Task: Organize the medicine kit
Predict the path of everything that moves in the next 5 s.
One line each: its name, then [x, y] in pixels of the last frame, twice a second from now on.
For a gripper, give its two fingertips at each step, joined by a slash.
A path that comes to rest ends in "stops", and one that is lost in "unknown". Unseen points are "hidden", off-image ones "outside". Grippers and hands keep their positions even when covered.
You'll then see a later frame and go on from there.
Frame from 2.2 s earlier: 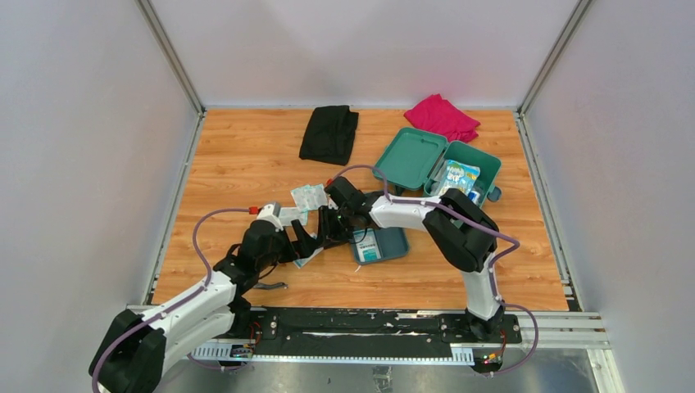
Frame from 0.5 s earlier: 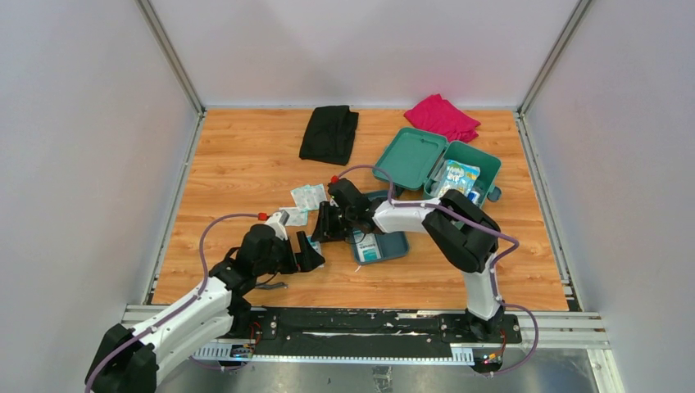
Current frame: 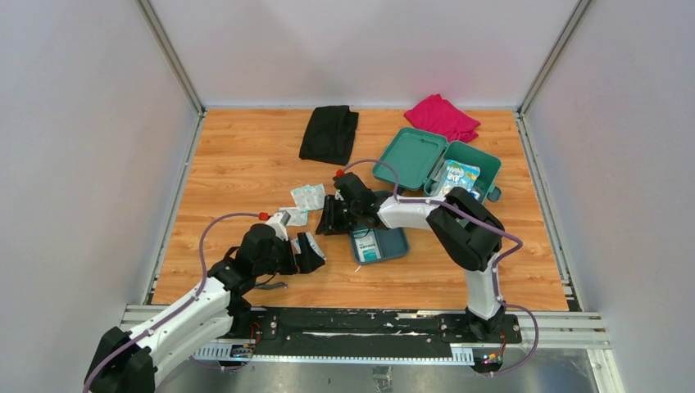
teal and white sachet: [312, 251] [313, 256] [312, 256] [311, 256] [311, 256] [311, 255] [311, 255] [310, 256] [310, 256] [320, 240] [343, 228]
robot's left gripper: [301, 262]/[324, 261] [292, 247]/[318, 244] [292, 240]/[319, 238] [294, 240]/[320, 237] [295, 239]/[320, 235] [293, 240]/[318, 236] [293, 240]/[319, 237] [293, 241]/[318, 237] [293, 241]/[318, 238] [293, 210]/[319, 206] [265, 223]/[294, 219]
robot's right gripper: [316, 232]/[324, 233] [328, 239]/[335, 240] [329, 244]/[337, 245] [328, 246]/[336, 247] [331, 248]/[339, 249] [320, 258]/[330, 260] [321, 251]/[332, 256] [314, 249]/[324, 254] [319, 251]/[321, 253] [323, 251]/[323, 251] [356, 226]/[356, 226]

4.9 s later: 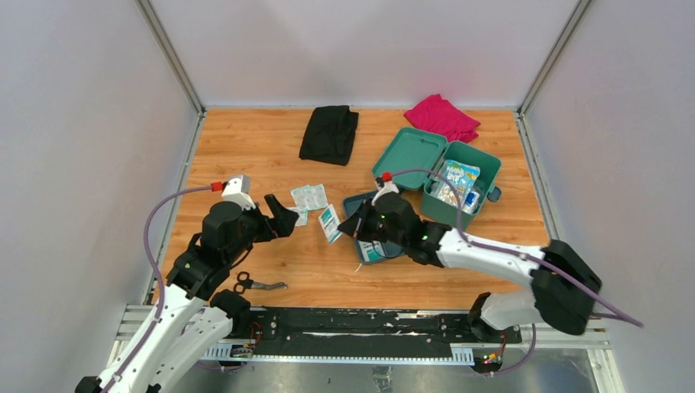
teal and white sachet: [330, 224] [369, 238] [366, 243] stops
robot's left gripper: [269, 217]/[297, 212] [264, 230]/[293, 224] [264, 230]/[294, 225] [265, 230]/[294, 225] [266, 231]/[295, 226] [266, 231]/[295, 226] [267, 233]/[296, 228] [268, 236]/[296, 229] [267, 245]/[295, 235] [261, 249]/[288, 236] [270, 238]/[298, 226]
robot's right gripper: [340, 226]/[340, 226] [376, 241]/[376, 241] [377, 248]/[377, 248] [380, 245]/[388, 246] [366, 240]/[366, 240] [363, 249]/[363, 249] [365, 243]/[365, 243] [369, 244]/[369, 244] [370, 252]/[370, 252] [371, 237]/[375, 237] [350, 220]/[362, 217]

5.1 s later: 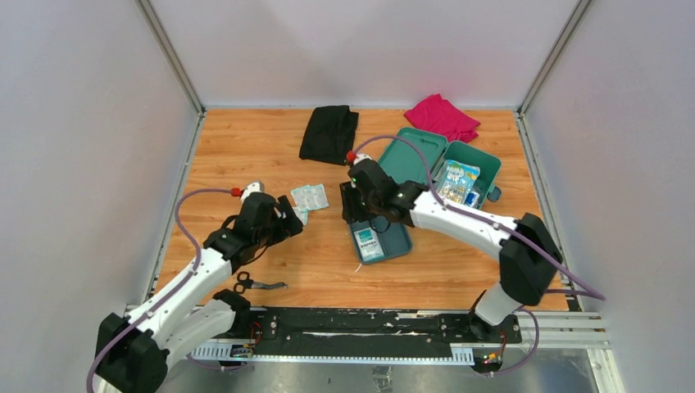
robot's left gripper: [273, 235]/[300, 222] [276, 215]/[300, 200] [283, 204]/[305, 190] [289, 201]/[308, 189] [292, 201]/[308, 191] [296, 202]/[305, 196] [297, 203]/[302, 200] stops
robot's right gripper: [345, 215]/[356, 212] [325, 187]/[342, 185] [325, 192]/[336, 191] [320, 196]/[326, 196] [318, 198]/[320, 198] [314, 196]/[316, 196] [318, 195]/[321, 195] [318, 190]/[329, 193] [316, 191]/[325, 195] [312, 191]/[320, 195] [309, 191]/[316, 195]

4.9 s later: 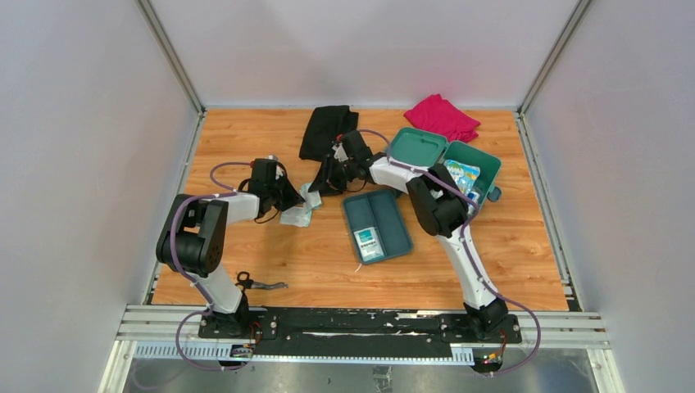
larger pale bandage packet: [307, 196] [307, 195] [309, 194] [313, 195] [317, 195] [334, 199] [351, 203] [356, 208] [357, 212] stops
robot's left gripper: [302, 200]/[303, 200] [303, 200]/[304, 199] [304, 199]/[304, 199] [304, 199]/[304, 199] [300, 203]/[300, 203] [284, 190]/[289, 187] [255, 201]/[272, 196] [248, 207]/[265, 203] stops
robot's right gripper: [309, 191]/[316, 195] [306, 191]/[313, 195] [303, 192]/[311, 196] [311, 194]/[315, 196] [317, 195]/[317, 195] [330, 181]/[330, 181] [353, 202]/[353, 202] [357, 207]/[357, 207] [355, 210]/[360, 210] [358, 208]/[368, 207] [362, 203]/[365, 203]

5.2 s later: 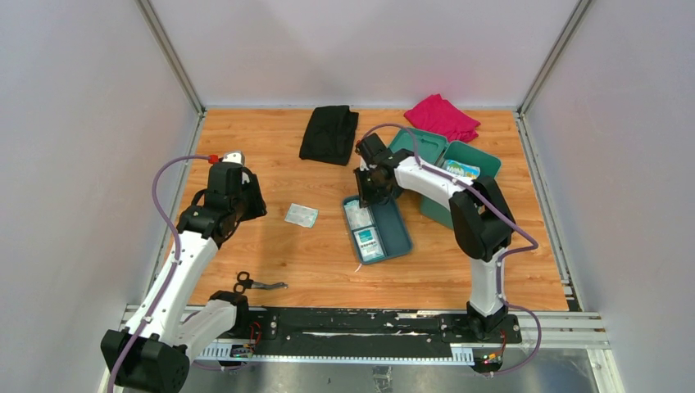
smaller pale bandage packet: [302, 215] [302, 215] [302, 215] [302, 215] [302, 215] [302, 215] [303, 213] [304, 213] [306, 214] [331, 210] [354, 205]
robot's left gripper: [249, 207]/[264, 204] [252, 211]/[267, 207] [264, 224]/[278, 218] [276, 230]/[287, 224] [286, 216]/[291, 213] [289, 213]/[291, 212] [290, 211]/[291, 210] [291, 210]/[291, 209] [291, 210]/[292, 209] [269, 190]/[286, 181] [251, 206]/[274, 199]
robot's right gripper: [361, 206]/[363, 206] [358, 211]/[361, 211] [348, 191]/[350, 190] [318, 199]/[322, 199] [316, 201]/[322, 201] [316, 204]/[323, 204] [315, 206]/[321, 207] [311, 208]/[316, 209] [315, 210]/[315, 210] [335, 204]/[335, 204] [364, 206]/[364, 206]

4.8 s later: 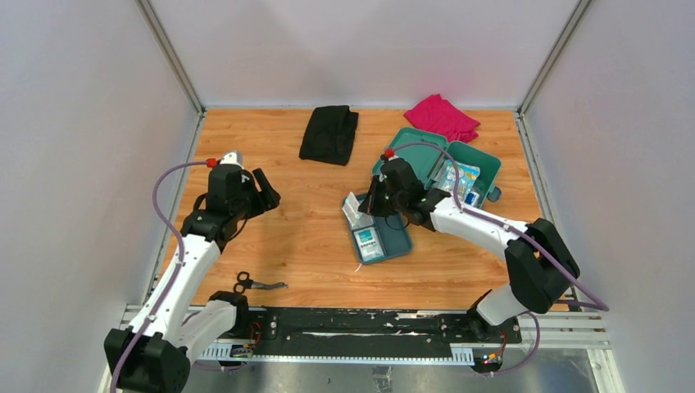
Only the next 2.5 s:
robot's left gripper: [257, 203]/[278, 195] [243, 209]/[268, 202] stops

